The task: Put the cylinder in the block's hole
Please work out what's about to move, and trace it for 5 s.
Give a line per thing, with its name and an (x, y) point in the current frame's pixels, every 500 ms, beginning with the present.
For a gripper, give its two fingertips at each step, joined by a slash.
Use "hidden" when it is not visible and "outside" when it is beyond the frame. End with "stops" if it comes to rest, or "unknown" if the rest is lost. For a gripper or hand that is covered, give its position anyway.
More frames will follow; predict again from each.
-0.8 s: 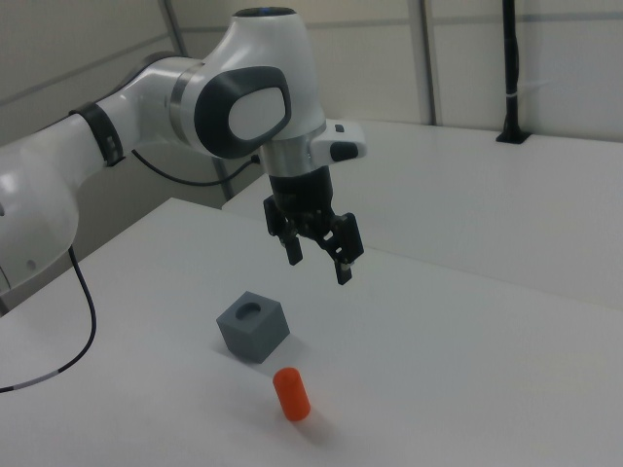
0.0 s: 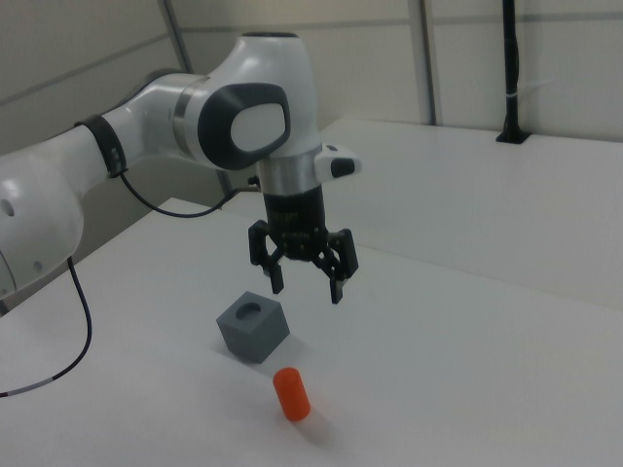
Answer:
orange cylinder: (291, 394) (291, 394) (291, 394) (292, 394) (292, 394) (290, 389) (270, 352) (250, 315) (237, 292) stops
gripper: (336, 300)/(282, 292) (321, 334)/(273, 319) (315, 343)/(274, 327) (301, 376)/(261, 358) (307, 392)/(268, 378) (299, 393)/(278, 385) (301, 363)/(280, 356) (261, 301)/(242, 294) (235, 300)/(217, 292) (243, 294)/(226, 286) (240, 295)/(223, 287)

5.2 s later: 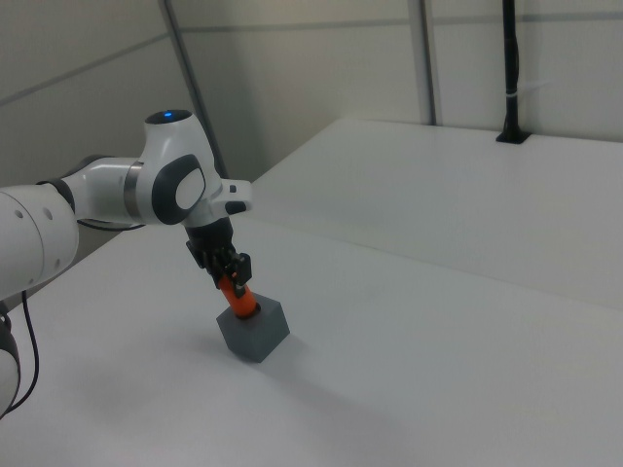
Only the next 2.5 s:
orange cylinder: (237, 295) (246, 298) (251, 300) stops
gripper: (241, 295)/(223, 287) (252, 301)/(235, 292) (255, 304)/(235, 294) (258, 280)/(226, 265) (251, 264)/(217, 251) (284, 271)/(245, 259)

